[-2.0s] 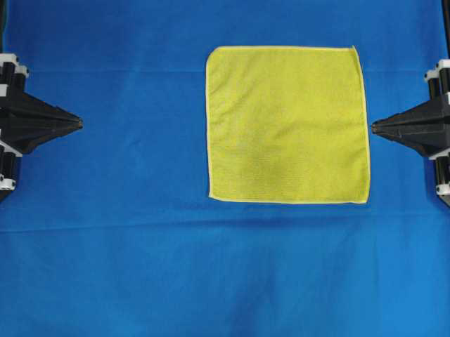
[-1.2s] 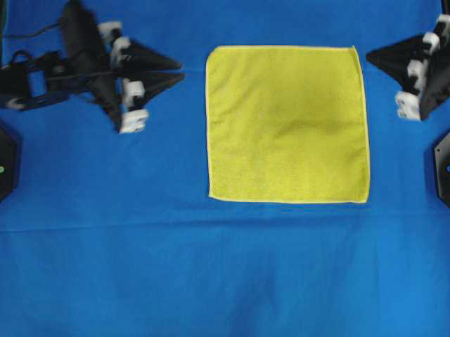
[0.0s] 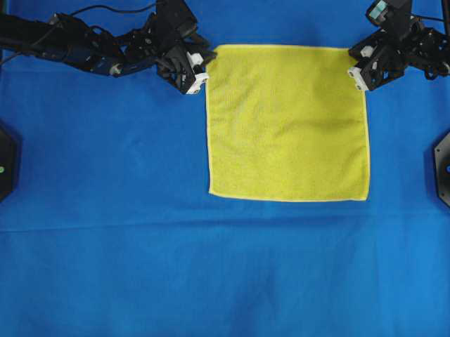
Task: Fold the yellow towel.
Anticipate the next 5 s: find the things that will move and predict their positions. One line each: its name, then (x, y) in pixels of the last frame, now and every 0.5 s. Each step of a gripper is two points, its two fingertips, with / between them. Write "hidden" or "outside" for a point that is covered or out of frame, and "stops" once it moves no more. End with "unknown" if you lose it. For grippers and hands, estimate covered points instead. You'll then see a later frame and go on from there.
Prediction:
yellow towel: (288, 124) (288, 123) (290, 121) (291, 148) (289, 162) (288, 164) (288, 166) (288, 166) (288, 165) (288, 163) (288, 142)
robot's left gripper: (210, 39)/(220, 55) (217, 49)/(220, 53) (220, 51)/(223, 56) (225, 130)/(226, 135) (220, 186)/(220, 192) (219, 184)/(219, 190) (222, 157)/(221, 195) (219, 106)/(224, 141) (220, 106)/(226, 137) (219, 122)/(220, 127) (219, 112)/(221, 118)
robot's right gripper: (347, 57)/(360, 45) (351, 50)/(359, 42) (357, 51)/(365, 43) (354, 130)/(359, 120) (358, 184)/(361, 173) (359, 188)/(362, 177) (352, 198)/(359, 161) (357, 138)/(376, 106) (352, 140)/(370, 108) (356, 134)/(362, 123) (359, 121)/(366, 110)

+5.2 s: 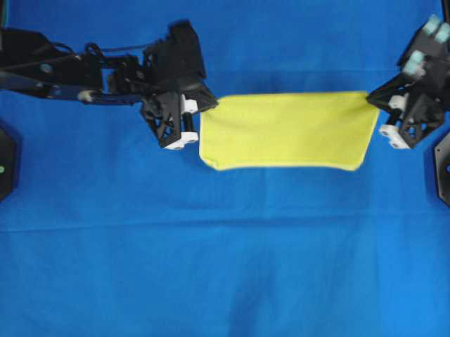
yellow towel: (288, 131) (294, 116) (302, 109) (287, 102) (309, 109) (342, 119) (317, 122) (279, 124) (276, 123) (267, 125) (266, 127)
robot's left gripper: (216, 101)/(217, 108) (213, 101)/(214, 108) (240, 163)/(240, 170) (283, 186)/(282, 194) (309, 189)/(308, 196) (366, 198)/(365, 206) (322, 197)/(322, 204) (264, 194)/(264, 201) (259, 182)/(259, 204) (243, 161)/(244, 202) (195, 107)/(199, 149)
robot's right gripper: (365, 106)/(372, 94) (371, 99)/(379, 87) (345, 49)/(354, 37) (290, 18)/(298, 5) (301, 19)/(310, 6) (349, 30)/(359, 17) (292, 42)/(300, 30) (247, 45)/(253, 32) (245, 53)/(258, 26) (248, 57)/(266, 20) (286, 74)/(302, 33)

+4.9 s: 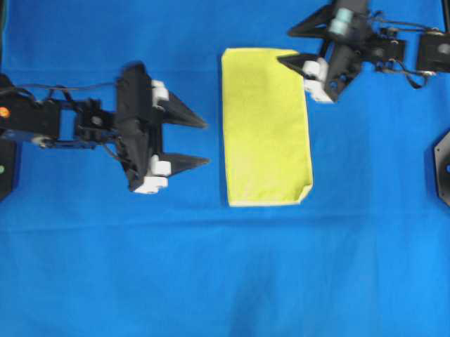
yellow towel: (266, 127) (266, 127) (266, 127) (266, 127) (266, 127) (266, 123) (266, 114) (266, 106) (266, 116) (266, 137) (265, 141)
robot's left gripper: (206, 122)/(208, 164) (161, 85)/(167, 127) (172, 82)/(178, 124) (205, 41)/(219, 79) (223, 33)/(239, 63) (232, 47)/(238, 57) (235, 46)/(238, 52) (238, 22)/(241, 29) (235, 58)/(238, 65) (230, 130)/(231, 138) (230, 149)/(230, 157)
robot's right gripper: (276, 68)/(293, 28) (333, 102)/(344, 59) (334, 99)/(345, 57) (308, 66)/(327, 31) (281, 63)/(299, 31) (285, 61)/(297, 42) (288, 57)/(295, 46) (294, 36)/(302, 25) (301, 64)/(308, 50) (303, 130)/(308, 116) (299, 148)/(303, 135)

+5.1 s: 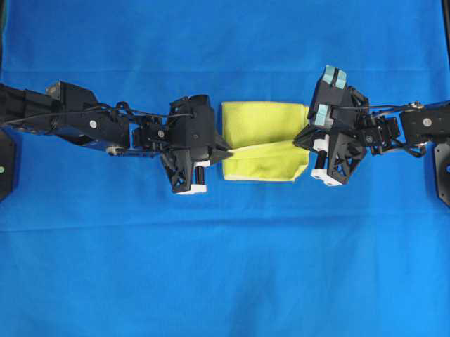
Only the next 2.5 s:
robot's left gripper: (229, 150)/(229, 157) (230, 144)/(230, 175) (205, 141)/(203, 178) (132, 123)/(128, 163) (78, 123)/(73, 162) (74, 125)/(70, 163)
robot's right gripper: (298, 149)/(302, 135) (293, 179)/(301, 140) (311, 169)/(318, 124) (367, 145)/(373, 95) (382, 149)/(387, 104) (382, 151)/(386, 106)

